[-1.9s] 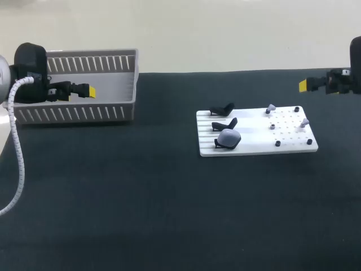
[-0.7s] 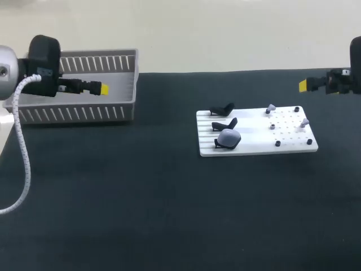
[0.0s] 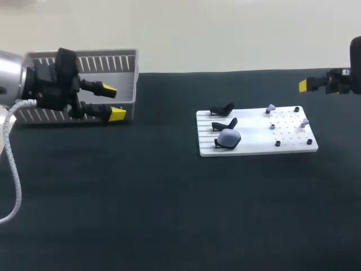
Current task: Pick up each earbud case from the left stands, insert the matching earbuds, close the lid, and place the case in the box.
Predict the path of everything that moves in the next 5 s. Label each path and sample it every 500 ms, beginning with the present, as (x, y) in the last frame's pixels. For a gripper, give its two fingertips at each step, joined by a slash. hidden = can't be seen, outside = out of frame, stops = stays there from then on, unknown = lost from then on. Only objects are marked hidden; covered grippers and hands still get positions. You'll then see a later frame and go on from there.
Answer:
robot's left gripper: (116, 96)/(124, 116) (142, 106)/(140, 129) (144, 105)/(142, 128) (159, 107)/(157, 131) (179, 119)/(177, 143) (192, 127)/(191, 152) (202, 127)/(202, 151) (208, 132)/(208, 147) (212, 134)/(212, 146) (218, 132)/(217, 148) (222, 134)/(222, 148)

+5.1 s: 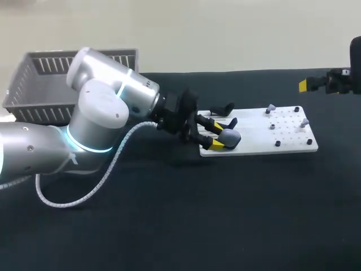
lavender earbud case: (229, 138) (229, 137) (231, 132) (232, 120) (232, 125) (229, 127) stops
robot's left gripper: (223, 134)/(222, 148) (226, 136)/(226, 147) (230, 131)/(229, 139) (232, 120)/(230, 129) (232, 124)/(231, 134) (229, 127)/(229, 137) stops
robot's right gripper: (301, 89)/(326, 91) (301, 89)/(326, 91) (301, 89)/(326, 91) (301, 89)/(326, 91) (301, 89)/(326, 91) (301, 89)/(326, 91) (301, 89)/(326, 91) (291, 102)/(314, 97) (266, 126)/(289, 114) (244, 136)/(270, 124) (234, 138)/(261, 125)

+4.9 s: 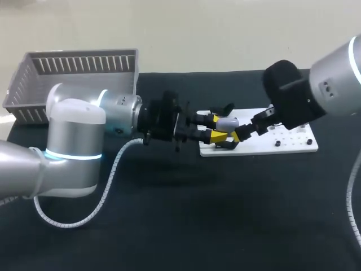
robot's right gripper: (235, 138)/(262, 125) (231, 137)/(258, 125) (230, 134)/(257, 123) (231, 129)/(258, 120) (249, 110)/(276, 101) (292, 117)/(324, 103) (299, 123)/(328, 107) (295, 126)/(320, 114) (298, 126)/(314, 119) stops

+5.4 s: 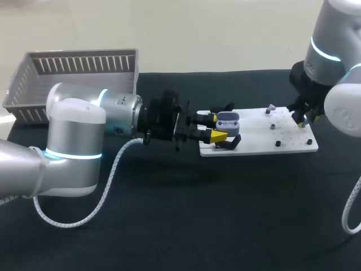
lavender earbud: (305, 123) (305, 120) (305, 118) (296, 118) (278, 117) (268, 113) (251, 116) (241, 117) (236, 118) (238, 121) (238, 123)
robot's right gripper: (300, 125)/(311, 121) (300, 126)/(311, 122) (303, 124)/(308, 122) (295, 121)/(301, 119) (274, 119)/(281, 118) (263, 114)/(270, 112) (250, 118)/(258, 118) (232, 119)/(240, 119) (232, 119)/(240, 119) (233, 122)/(241, 123) (237, 126)/(244, 128)

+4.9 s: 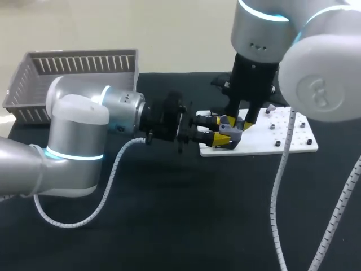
robot's right gripper: (237, 126)/(244, 128) (233, 123)/(241, 126) (234, 118)/(241, 121) (235, 118)/(241, 121) (232, 119)/(238, 122) (233, 122)/(240, 125) (234, 123)/(240, 126) (234, 124)/(240, 127) (222, 120)/(250, 131) (248, 88)/(288, 104) (273, 85)/(312, 95)

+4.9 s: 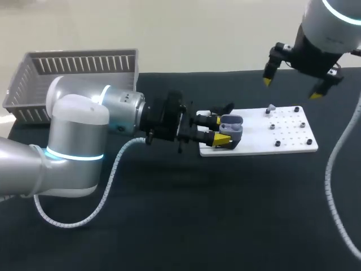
lavender earbud: (271, 108) (271, 108) (271, 108) (271, 108) (271, 108) (271, 108) (271, 108) (271, 108) (272, 100) (272, 98) (272, 97)
robot's right gripper: (271, 84)/(310, 96) (272, 85)/(307, 93) (269, 98)/(301, 105) (266, 102)/(290, 107) (266, 108)/(280, 111) (268, 108)/(281, 111) (267, 109)/(279, 112) (268, 110)/(275, 112) (270, 102)/(275, 103) (278, 86)/(284, 87) (271, 101)/(278, 101)

